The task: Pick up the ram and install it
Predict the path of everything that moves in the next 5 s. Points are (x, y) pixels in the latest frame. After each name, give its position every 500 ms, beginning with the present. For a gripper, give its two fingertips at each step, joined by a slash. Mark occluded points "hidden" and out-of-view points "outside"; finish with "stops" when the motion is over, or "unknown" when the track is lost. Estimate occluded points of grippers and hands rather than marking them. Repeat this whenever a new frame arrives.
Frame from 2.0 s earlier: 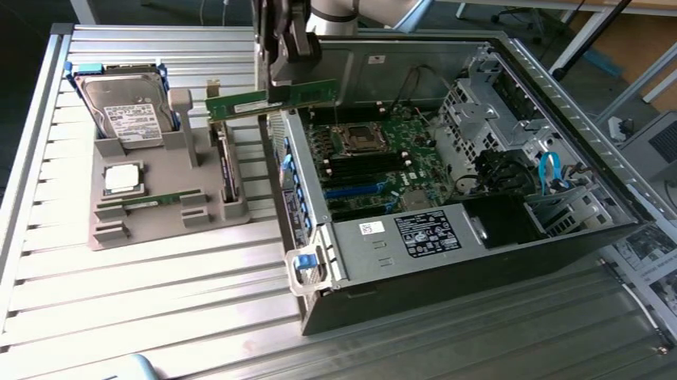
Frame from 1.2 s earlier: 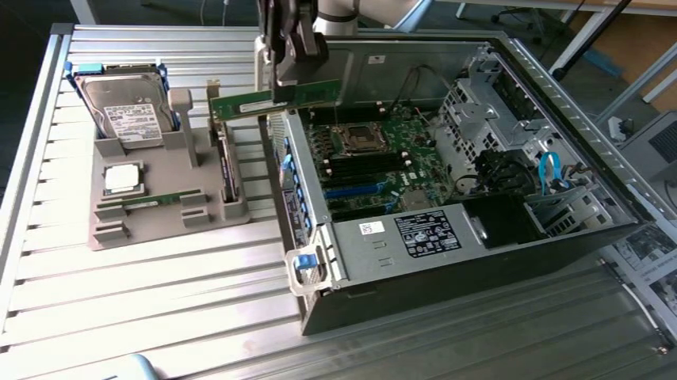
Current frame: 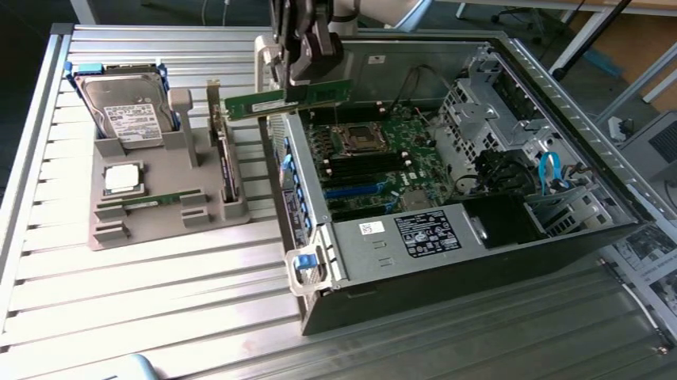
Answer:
green RAM stick: (289, 99) (296, 99) (301, 99) (306, 99) (310, 99) (315, 99) (319, 98) (322, 98) (326, 98) (331, 98) (335, 98)
gripper: (292, 93)/(293, 96) (298, 93)/(300, 95) (304, 93)/(305, 95) (308, 92)/(309, 95) (312, 92)/(314, 95) (317, 92)/(318, 95) (320, 92)/(322, 94) (325, 92)/(326, 94) (328, 91)/(330, 94) (332, 91)/(334, 94) (337, 91)/(338, 94)

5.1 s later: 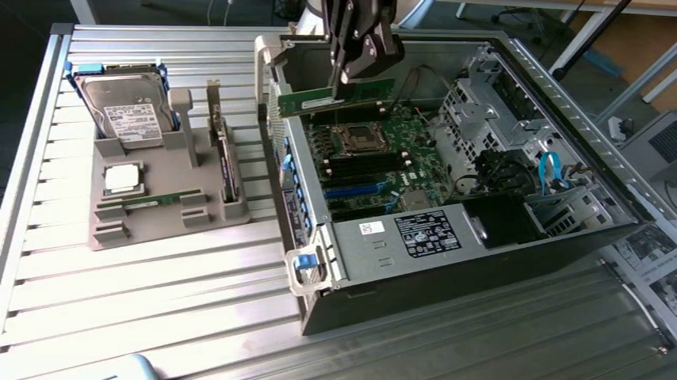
green RAM stick: (336, 98) (340, 97) (344, 97) (349, 97) (353, 97) (357, 97) (361, 97) (365, 97) (368, 97) (371, 96) (374, 96)
gripper: (338, 91)/(339, 94) (342, 91)/(343, 93) (347, 91)/(349, 93) (351, 90)/(352, 93) (354, 90)/(356, 93) (359, 90)/(360, 92) (363, 90)/(365, 92) (368, 90)/(369, 92) (371, 89)/(372, 92) stops

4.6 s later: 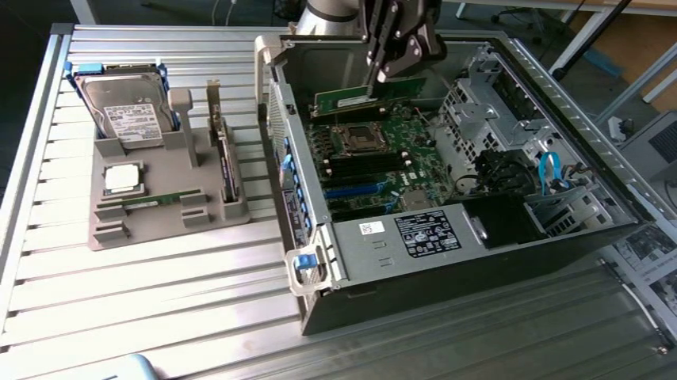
green RAM stick: (371, 96) (375, 96) (377, 96) (379, 96) (381, 96) (383, 96) (384, 96) (386, 96) (388, 96) (391, 95) (394, 95)
gripper: (372, 89)/(373, 92) (376, 89)/(377, 92) (379, 89)/(380, 91) (382, 89)/(383, 91) (383, 89)/(384, 91) (384, 89)/(386, 91) (385, 89)/(387, 91) (387, 89)/(388, 91) (389, 89)/(391, 91) (393, 88)/(394, 91) (395, 88)/(397, 91)

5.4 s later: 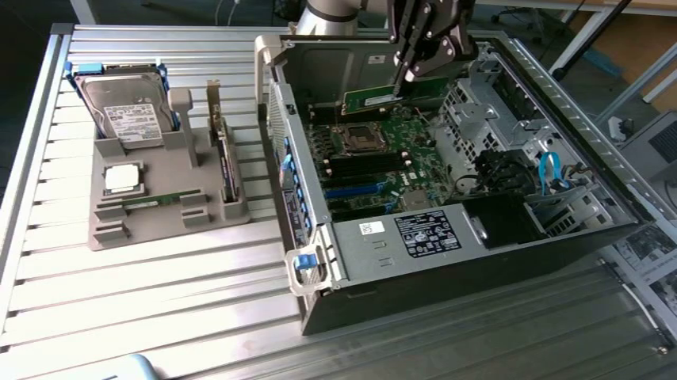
green RAM stick: (396, 95) (398, 95) (401, 95) (404, 95) (408, 95) (413, 95) (418, 94) (422, 94) (426, 94) (430, 93) (433, 93)
gripper: (397, 88)/(399, 91) (400, 88)/(401, 91) (402, 88)/(404, 90) (405, 88)/(407, 90) (409, 88)/(411, 90) (414, 87)/(415, 90) (420, 87)/(421, 89) (424, 87)/(426, 89) (427, 87)/(429, 89) (431, 86)/(433, 89) (435, 86)/(437, 89)

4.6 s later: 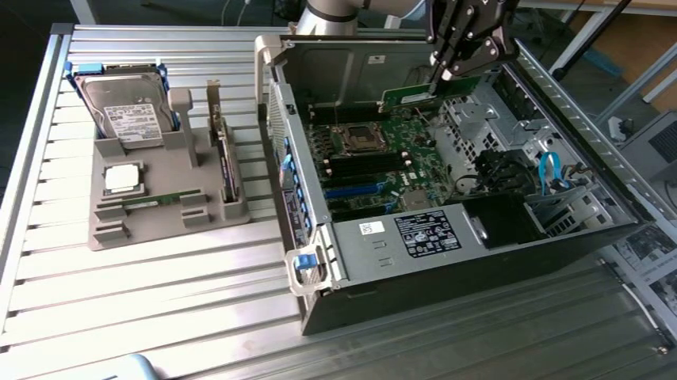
green RAM stick: (431, 93) (434, 93) (438, 93) (441, 93) (445, 92) (449, 92) (452, 92) (454, 92) (456, 92) stops
gripper: (433, 86)/(435, 89) (435, 86)/(437, 88) (439, 86)/(441, 88) (443, 86)/(445, 88) (447, 86)/(449, 88) (451, 85)/(453, 88) (454, 85)/(456, 87) (456, 85)/(458, 87) (459, 85)/(460, 87) stops

